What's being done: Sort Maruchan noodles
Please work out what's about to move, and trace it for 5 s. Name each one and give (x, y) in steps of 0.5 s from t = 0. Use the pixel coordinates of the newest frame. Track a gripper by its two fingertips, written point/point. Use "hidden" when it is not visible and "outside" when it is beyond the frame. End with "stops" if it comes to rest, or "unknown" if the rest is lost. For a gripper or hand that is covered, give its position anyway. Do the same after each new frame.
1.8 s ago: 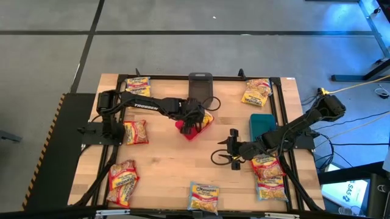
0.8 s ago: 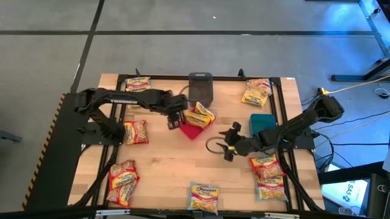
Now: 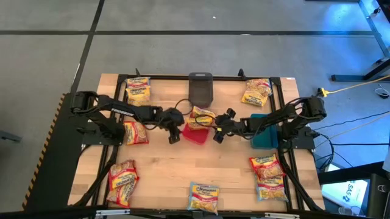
robot's left gripper: (182, 126)/(183, 133) (181, 131)/(182, 138) (184, 101)/(187, 107) (191, 104)/(193, 110) (193, 107)/(195, 113) (193, 109)/(195, 114) (177, 96)/(181, 102) (149, 80)/(158, 85) (144, 84)/(152, 88) (142, 86)/(151, 90) (145, 88)/(149, 90)
robot's right gripper: (211, 125)/(215, 118) (217, 124)/(220, 116) (205, 140)/(205, 132) (198, 140)/(197, 131) (196, 128)/(197, 120) (203, 139)/(203, 130) (215, 148)/(216, 139) (215, 146)/(216, 137) stops

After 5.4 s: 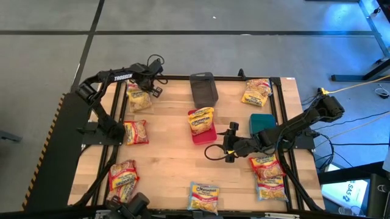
yellow Maruchan noodle packet: (139, 100) (151, 108) (161, 123) (169, 135) (175, 144) (178, 143) (179, 140) (181, 137) (182, 139) (184, 140) (185, 141)
robot's left gripper: (147, 90)/(148, 90) (160, 97)/(160, 97) (169, 114)/(169, 114) (177, 128)/(177, 128) (184, 137)/(184, 137) (188, 136)/(188, 136) (188, 134)/(188, 134) (190, 134)/(190, 134) (189, 134)/(190, 134) (187, 128)/(190, 133) (190, 125)/(193, 131)
robot's right gripper: (216, 144)/(217, 135) (216, 144)/(217, 135) (216, 147)/(217, 138) (211, 150)/(213, 139) (201, 154)/(204, 141) (191, 148)/(195, 137) (183, 146)/(189, 135) (182, 142)/(187, 132) (183, 139)/(185, 136) (184, 141)/(185, 137) (184, 143)/(185, 139)

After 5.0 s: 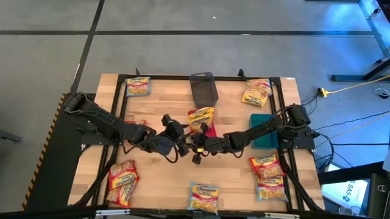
yellow Maruchan noodle packet: (185, 141) (192, 141) (196, 141) (200, 143) (202, 142) (202, 143) (203, 142) (204, 138) (205, 134) (204, 129) (202, 128)
robot's left gripper: (190, 125)/(193, 131) (189, 122)/(193, 131) (191, 130)/(192, 141) (193, 129)/(194, 141) (199, 131)/(199, 144) (204, 134)/(204, 147) (202, 136)/(202, 148) (203, 138)/(203, 145) (200, 133)/(201, 138) (200, 123)/(201, 128) (198, 126)/(199, 130)
robot's right gripper: (184, 143)/(185, 139) (191, 143)/(192, 138) (202, 148)/(203, 143) (209, 149)/(210, 144) (208, 146)/(208, 142) (208, 147)/(208, 142) (208, 147)/(208, 142) (208, 146)/(208, 140) (220, 142)/(221, 133) (228, 137)/(231, 129) (229, 136)/(231, 127)

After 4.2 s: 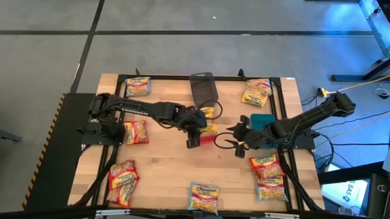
red plastic bin: (203, 127) (202, 127) (201, 127) (199, 126) (197, 125) (197, 123) stops
yellow Maruchan noodle packet: (205, 129) (203, 128) (202, 128) (200, 127) (199, 126) (199, 125) (200, 125) (200, 122) stops
robot's left gripper: (200, 128)/(201, 133) (200, 123)/(201, 128) (199, 126)/(200, 131) (196, 127)/(197, 132) (193, 125)/(194, 130) (195, 123)/(195, 128) (196, 123)/(196, 128) (196, 118)/(196, 123) (195, 112)/(196, 121) stops

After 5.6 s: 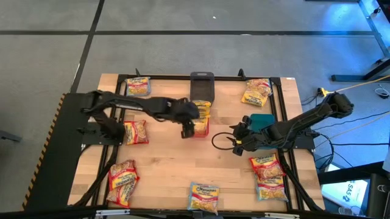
yellow Maruchan noodle packet: (197, 114) (197, 114) (197, 114) (198, 115) (199, 116) (198, 116) (198, 115) (199, 113) (202, 110) stops
robot's left gripper: (194, 116)/(195, 125) (196, 114)/(198, 122) (196, 113)/(198, 121) (195, 118)/(196, 124) (196, 122)/(196, 122) (195, 114)/(195, 114) (195, 114)/(195, 114) (195, 114)/(195, 114) (197, 117)/(197, 117) stops
robot's right gripper: (227, 137)/(229, 129) (224, 136)/(227, 128) (224, 136)/(227, 128) (224, 136)/(227, 128) (224, 136)/(227, 128) (218, 137)/(221, 128) (202, 131)/(203, 125) (198, 125)/(198, 125) (199, 124)/(199, 123) stops

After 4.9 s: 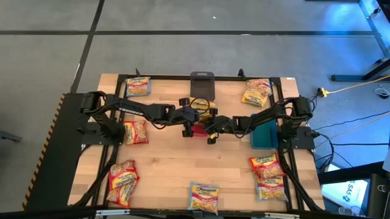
teal plastic bin: (263, 131) (263, 131) (263, 131) (263, 131) (263, 131) (263, 131) (263, 131) (263, 135) (263, 139) stops
yellow Maruchan noodle packet: (202, 108) (202, 108) (199, 111) (197, 114) stops
yellow Maruchan noodle packet: (255, 96) (255, 96) (255, 96) (255, 96) (255, 96) (254, 97) (250, 102) (239, 123) (228, 144) (213, 162) (211, 162)
robot's left gripper: (197, 114)/(197, 119) (196, 113)/(197, 118) (196, 112)/(197, 118) (194, 122)/(195, 129) (194, 135)/(195, 142) (195, 137)/(196, 144) (195, 137)/(196, 144) (196, 139)/(196, 146) (195, 143)/(196, 150) (194, 154)/(194, 161) (196, 153)/(197, 160)
robot's right gripper: (199, 125)/(200, 122) (199, 126)/(200, 120) (199, 126)/(200, 120) (212, 120)/(213, 113) (242, 94)/(246, 90) (254, 92)/(254, 92) (244, 102)/(245, 101) (233, 119)/(233, 119) (226, 141)/(226, 141) (211, 162)/(211, 162) (223, 178)/(223, 177)

